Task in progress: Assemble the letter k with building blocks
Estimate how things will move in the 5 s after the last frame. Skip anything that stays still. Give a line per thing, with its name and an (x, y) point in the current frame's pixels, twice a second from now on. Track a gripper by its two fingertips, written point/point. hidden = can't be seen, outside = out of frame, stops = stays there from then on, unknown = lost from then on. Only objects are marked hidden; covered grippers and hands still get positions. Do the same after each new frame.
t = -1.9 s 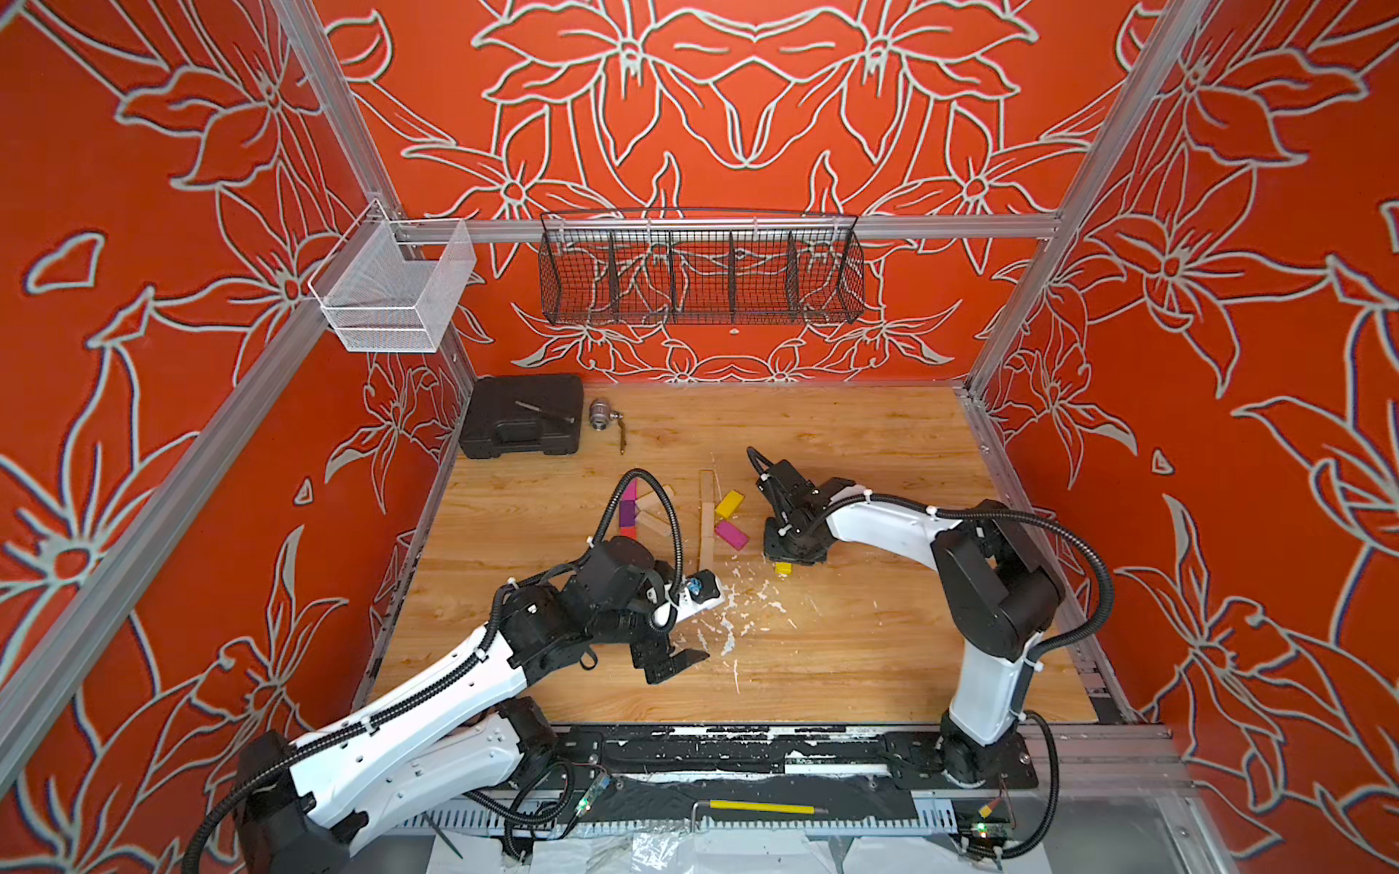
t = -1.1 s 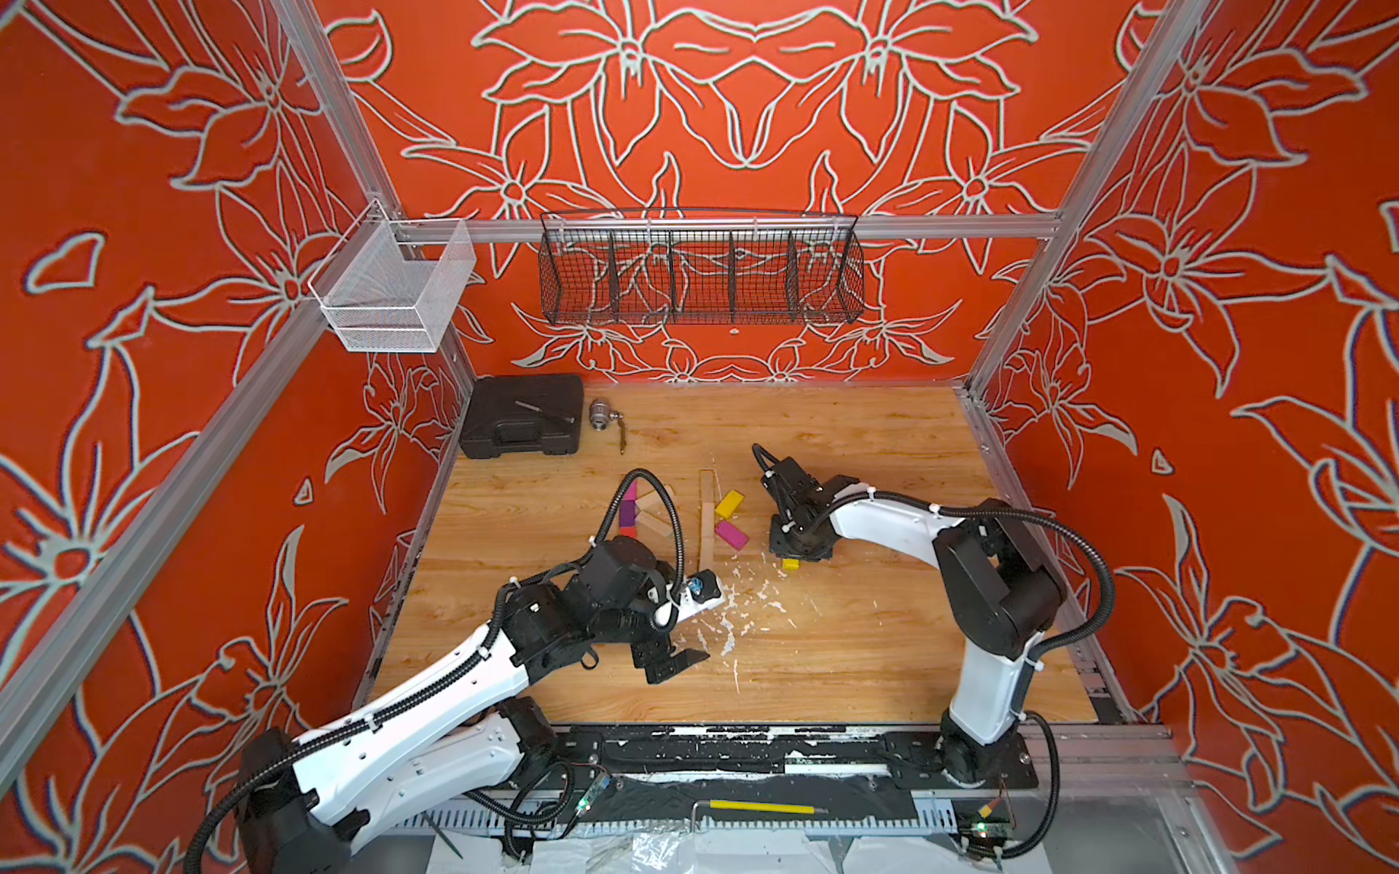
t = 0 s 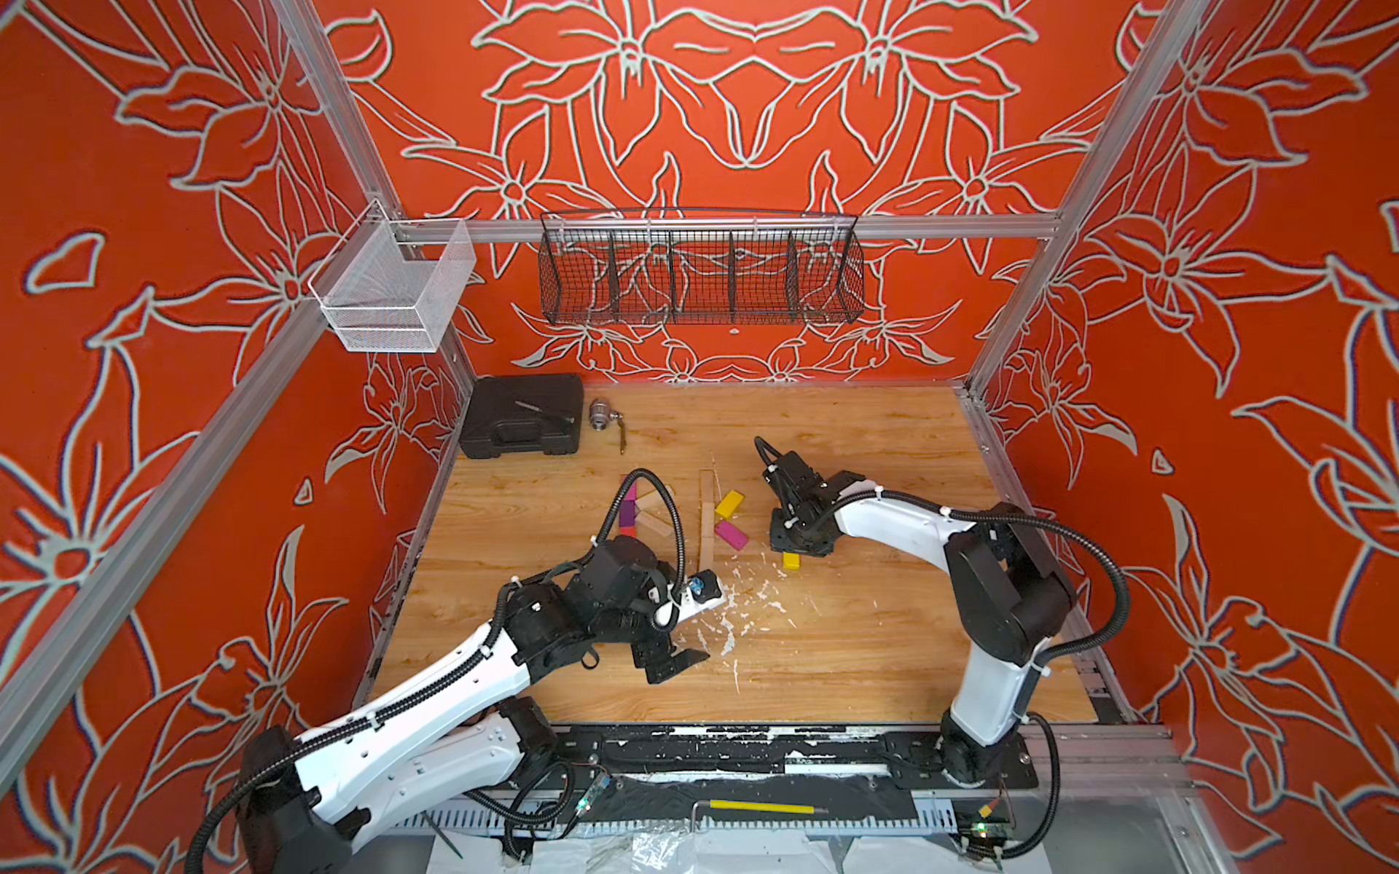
left gripper: (708, 653)/(684, 640) (708, 653)/(684, 640) (708, 653)/(684, 640) (710, 655)/(686, 640) (710, 655)/(686, 640) (700, 644)/(680, 626) (674, 614)/(666, 589) (645, 597)/(650, 569) (603, 635)/(635, 616) (600, 642)/(630, 625) (601, 644)/(628, 628)
right gripper: (776, 548)/(802, 553) (776, 551)/(802, 555) (774, 551)/(800, 555) (772, 547)/(800, 552) (772, 545)/(800, 550) (779, 532)/(804, 542) (797, 501)/(815, 528) (808, 480)/(822, 518) (792, 499)/(809, 533) stops

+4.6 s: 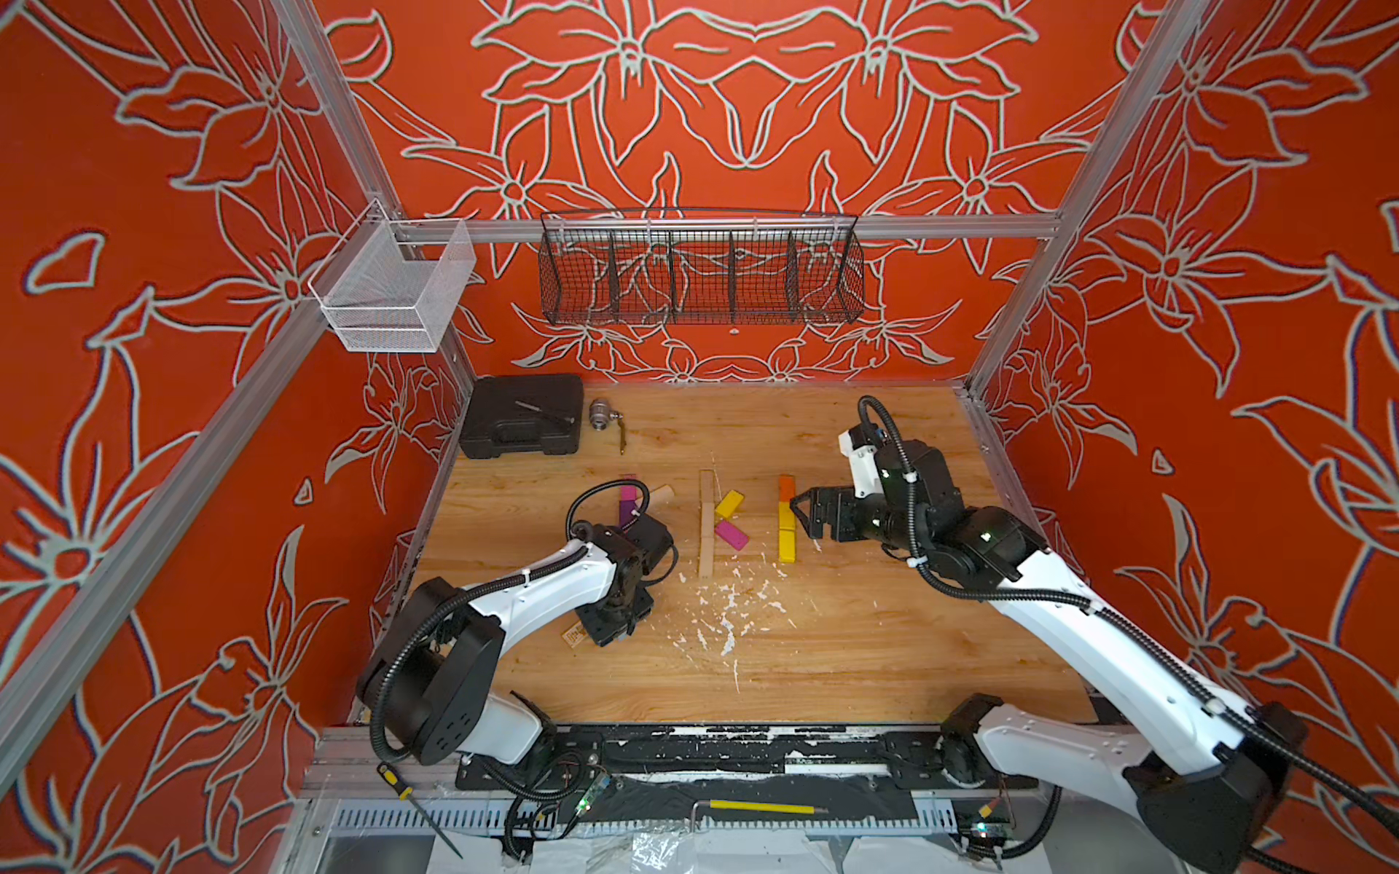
left gripper: (601, 642)/(630, 625) (601, 645)/(627, 629) (660, 591)/(682, 582) (772, 543)/(790, 532) (837, 539)/(857, 522) (835, 547)/(855, 532) (826, 544)/(845, 527) (781, 522)/(799, 498) (744, 558)/(731, 544) (731, 608)/(708, 599) (728, 620)/(704, 610)
right gripper: (794, 503)/(811, 535) (794, 503)/(811, 535) (819, 497)/(832, 533) (878, 505)/(882, 543) (925, 536)/(923, 575) (925, 537)/(923, 577) (917, 531)/(914, 569) (882, 496)/(874, 530) (850, 503)/(880, 534) (840, 514)/(873, 545) (834, 513)/(864, 543)

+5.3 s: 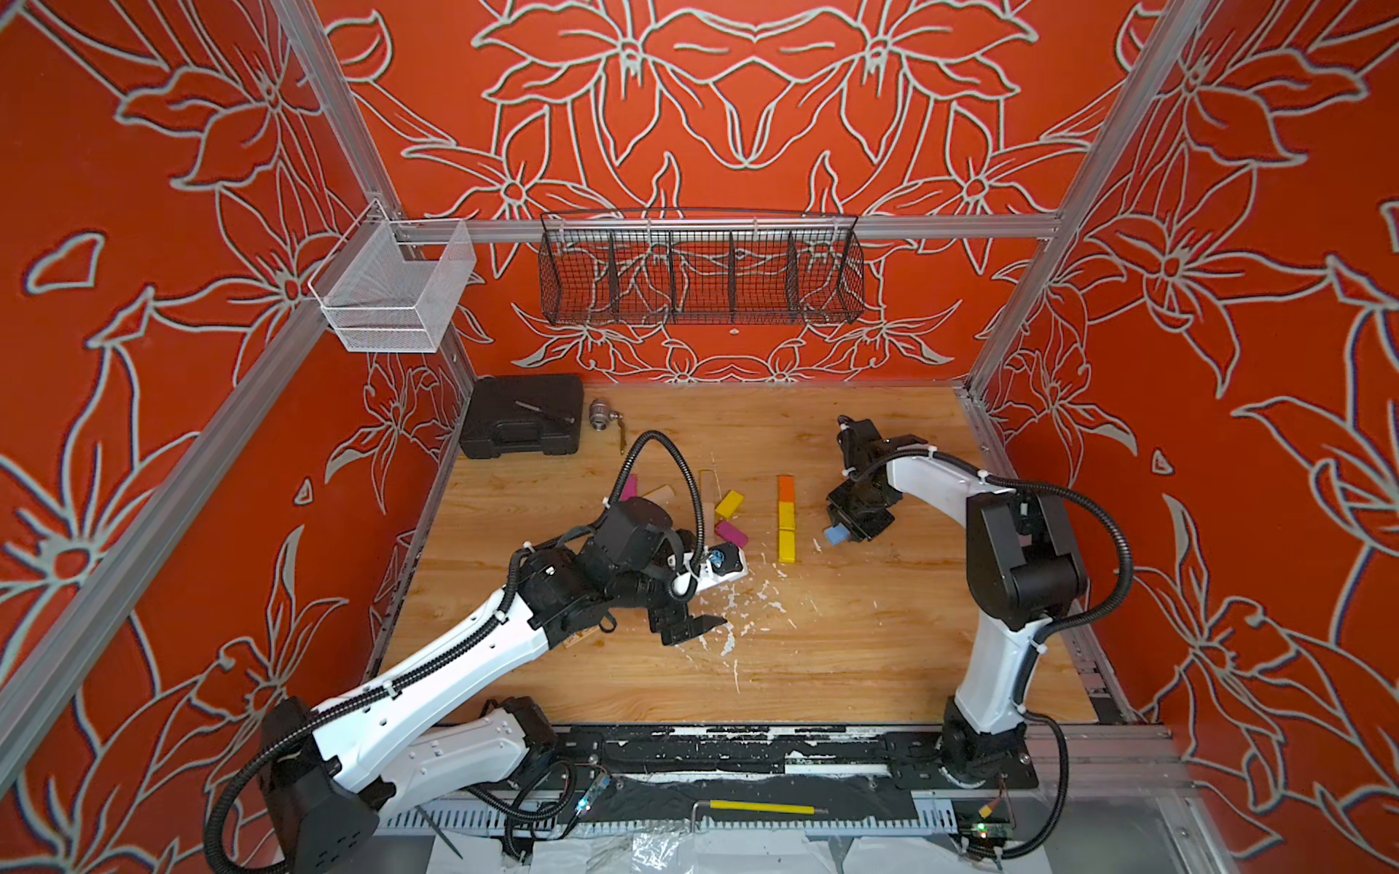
light blue block: (842, 533) (840, 530) (842, 531) (838, 525) (829, 512) (821, 506) (814, 504) stops
left gripper: (726, 621)/(702, 610) (725, 621)/(701, 610) (724, 621)/(699, 610) (723, 620)/(699, 609) (721, 618)/(697, 607) (721, 618)/(697, 607) (719, 616)/(695, 605) (719, 616)/(695, 605) (719, 616)/(695, 605) (720, 608)/(696, 597) (717, 592)/(695, 581)
right gripper: (831, 511)/(859, 540) (828, 511)/(855, 538) (828, 512)/(855, 538) (826, 508)/(851, 532) (819, 497)/(842, 521) (812, 491)/(835, 515) (806, 489)/(830, 513) (801, 487)/(826, 511) (800, 487)/(824, 511) (804, 483)/(832, 511) (789, 498)/(826, 516)

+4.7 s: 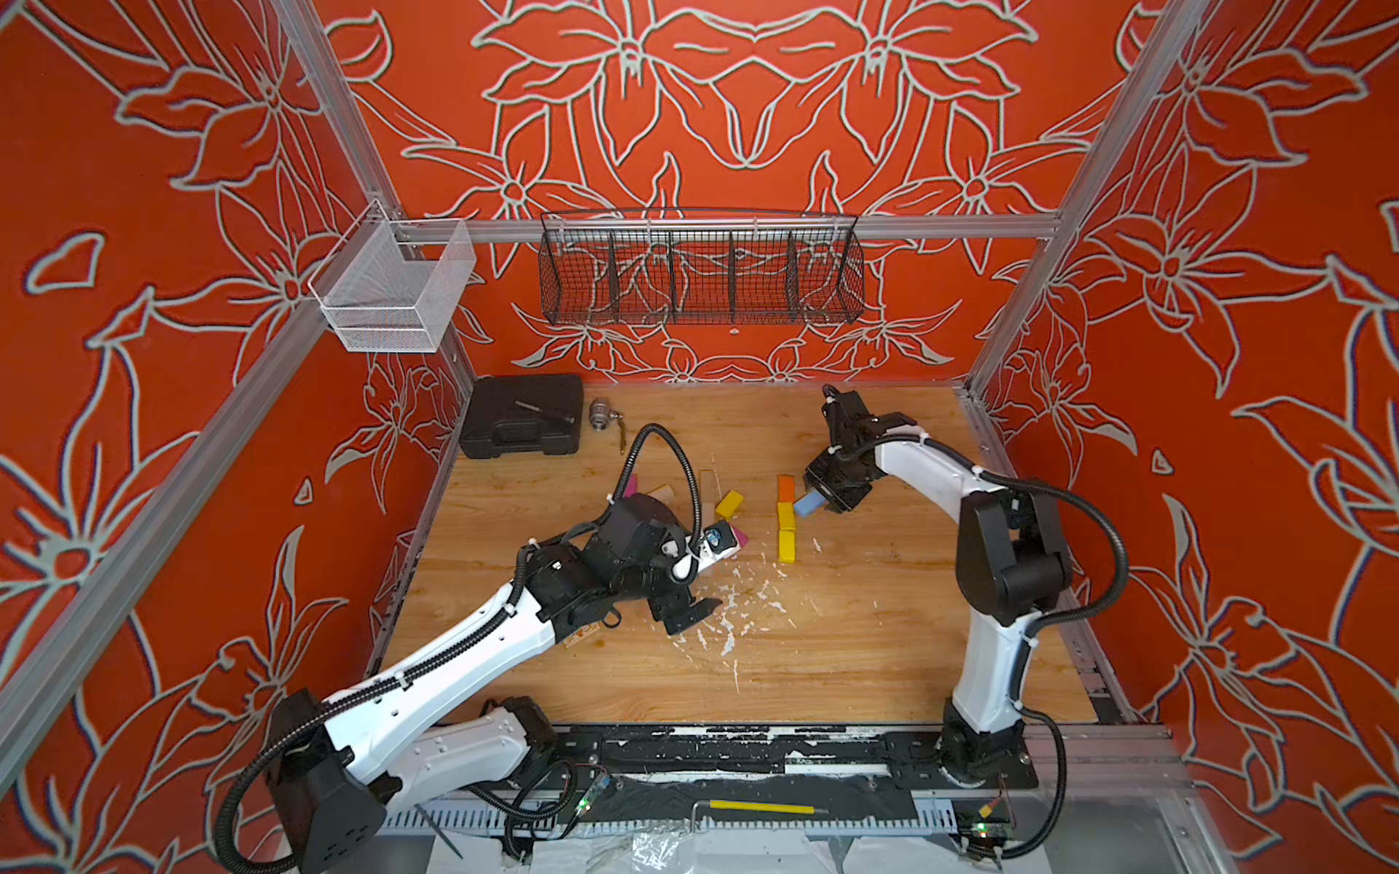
left gripper: (721, 603)/(697, 592) (720, 597)/(697, 586) (724, 603)/(699, 594) (724, 603)/(699, 594) (724, 603)/(699, 594) (724, 603)/(699, 594) (724, 603)/(699, 594) (724, 603)/(699, 594) (691, 594)/(715, 559) (619, 605)/(643, 568) (604, 620)/(616, 589)
right gripper: (807, 481)/(837, 511) (785, 507)/(823, 519) (777, 519)/(816, 524) (773, 517)/(812, 523) (772, 516)/(811, 522) (772, 516)/(811, 522) (772, 516)/(811, 522) (772, 516)/(811, 522) (783, 479)/(815, 492) (802, 465)/(815, 500) (802, 473)/(820, 509)

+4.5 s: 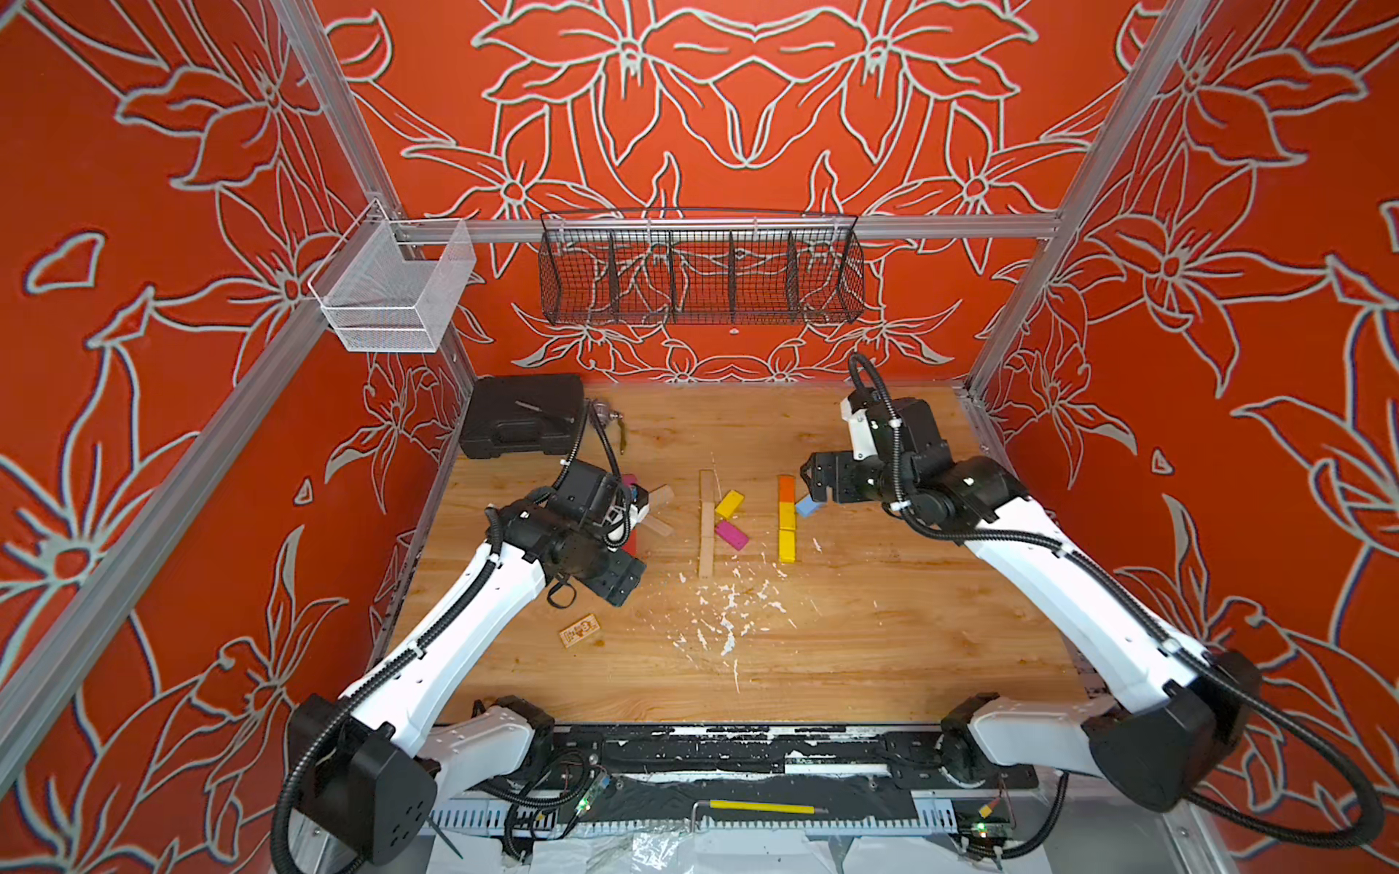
printed wooden block: (579, 631) (579, 631) (579, 631) (579, 631) (579, 631) hidden hidden hidden hidden (844, 583) (844, 583)
left gripper: (619, 605)/(643, 568) (604, 620)/(616, 589) (589, 634)/(590, 610) (585, 639)/(579, 619) (621, 627)/(614, 609) (705, 598)/(700, 580) (819, 601)/(818, 582) (847, 603)/(847, 583) (841, 607)/(843, 580) (797, 586)/(810, 565) (761, 591)/(765, 574)
right gripper: (802, 465)/(815, 500) (802, 473)/(820, 509) (802, 480)/(824, 519) (804, 482)/(827, 521) (820, 483)/(838, 522) (853, 488)/(861, 528) (957, 533)/(948, 576) (985, 551)/(974, 597) (984, 548)/(973, 593) (938, 525)/(938, 576) (903, 546)/(908, 574)

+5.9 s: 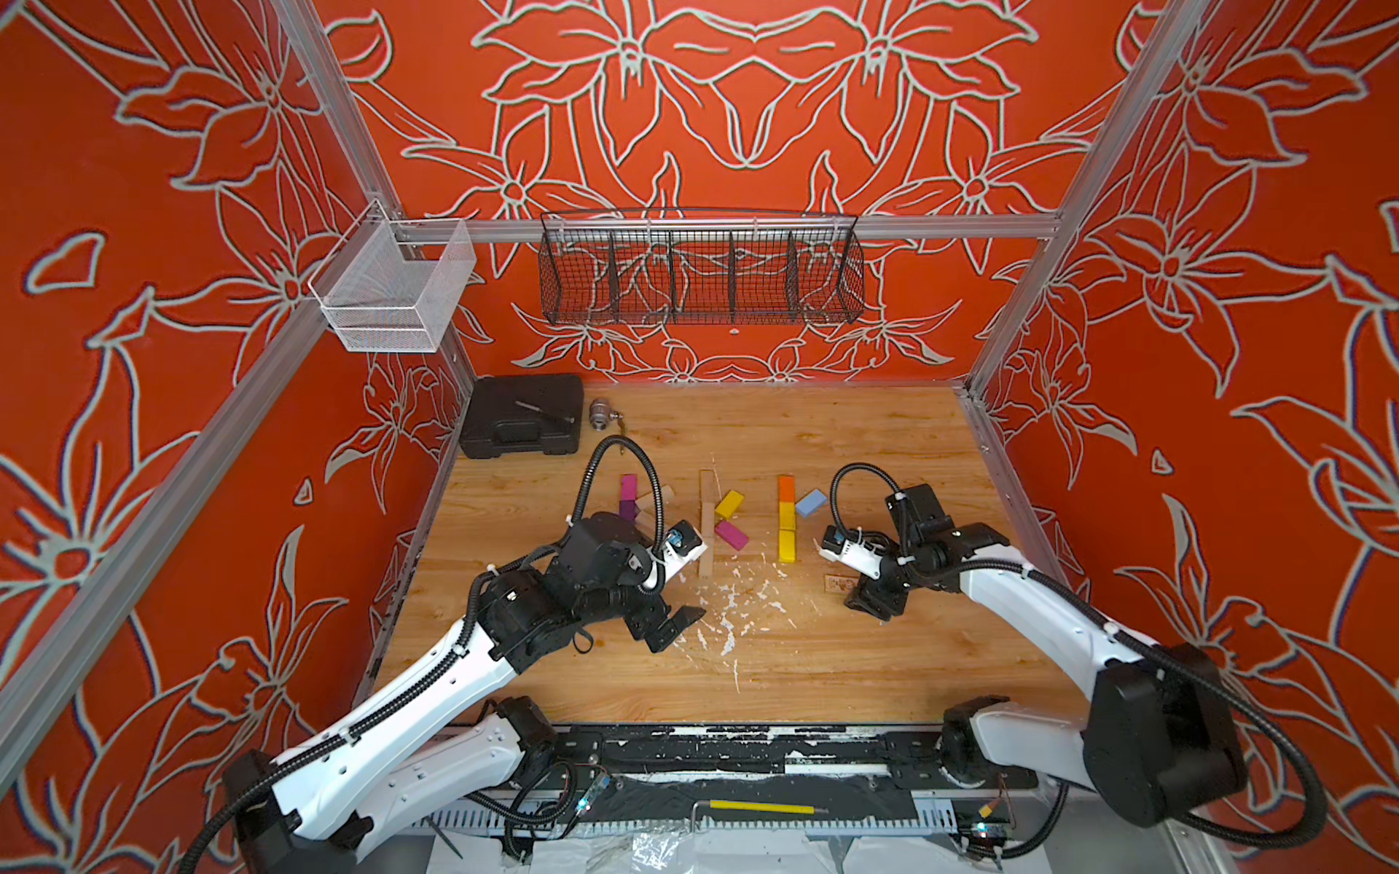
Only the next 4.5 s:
printed wooden block: (844, 583) (844, 583) (844, 582) (843, 579) (836, 563) (827, 545) (819, 534) stops
right gripper: (848, 603)/(859, 577) (847, 599)/(855, 574) (845, 595)/(851, 572) (843, 590)/(847, 568) (833, 574)/(841, 553) (822, 556)/(834, 536) (816, 545)/(828, 525) stops

